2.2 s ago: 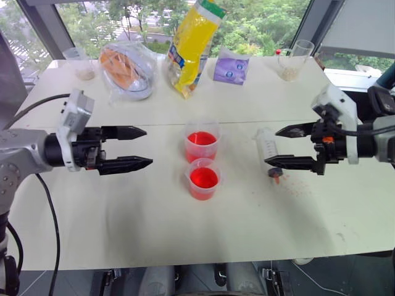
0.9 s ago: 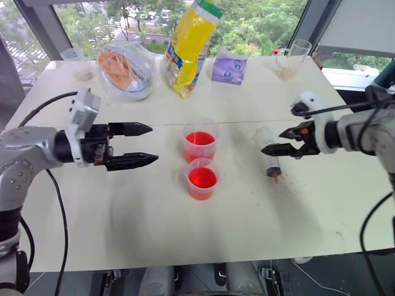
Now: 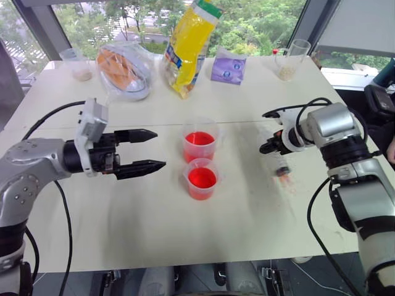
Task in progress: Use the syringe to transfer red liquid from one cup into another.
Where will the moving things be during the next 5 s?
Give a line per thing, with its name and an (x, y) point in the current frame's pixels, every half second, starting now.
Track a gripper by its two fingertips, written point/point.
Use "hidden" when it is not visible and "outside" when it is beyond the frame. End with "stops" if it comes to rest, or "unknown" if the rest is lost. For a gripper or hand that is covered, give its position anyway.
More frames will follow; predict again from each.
clear plastic syringe: (272, 151) (245, 106) (213, 73) (204, 102) (199, 121) (199, 124) (199, 122) (198, 117) (196, 114) (194, 105) (207, 69)
left gripper: (158, 135)/(167, 163) (156, 125)/(165, 154) (154, 116)/(162, 144) (164, 95)/(176, 119) (175, 84)/(191, 103) (187, 89)/(198, 101) (193, 91)/(197, 95) (193, 83)/(197, 86) (189, 77)/(193, 81) (181, 74)/(190, 86) (160, 67)/(171, 83)
right gripper: (267, 141)/(259, 150) (244, 95)/(231, 101) (218, 64)/(199, 67) (209, 93)/(192, 100) (204, 112)/(187, 122) (203, 115)/(187, 126) (204, 113)/(187, 124) (204, 110)/(188, 120) (203, 111)/(186, 122) (200, 104)/(182, 115) (214, 65)/(191, 75)

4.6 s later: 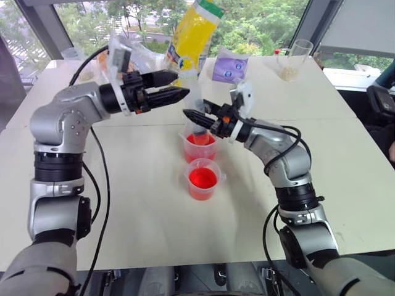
clear plastic syringe: (194, 102) (210, 60) (205, 107) (202, 127) (200, 130) (198, 131) (197, 132) (196, 135) (209, 129) (230, 116) (252, 104)
left gripper: (179, 75)/(190, 91) (156, 65)/(166, 81) (172, 68)/(178, 84) (181, 78)/(183, 96) (191, 88)/(191, 104) (195, 92)/(196, 99) (194, 94)/(196, 99) (194, 101)/(195, 105) (186, 106)/(189, 115) (173, 112)/(178, 127) (161, 118)/(168, 139)
right gripper: (200, 100)/(182, 110) (217, 57)/(193, 67) (211, 104)/(191, 118) (208, 124)/(189, 140) (207, 127)/(188, 143) (205, 127)/(186, 145) (203, 125)/(183, 143) (202, 125)/(182, 142) (213, 118)/(195, 133) (234, 107)/(216, 118) (254, 96)/(238, 102)

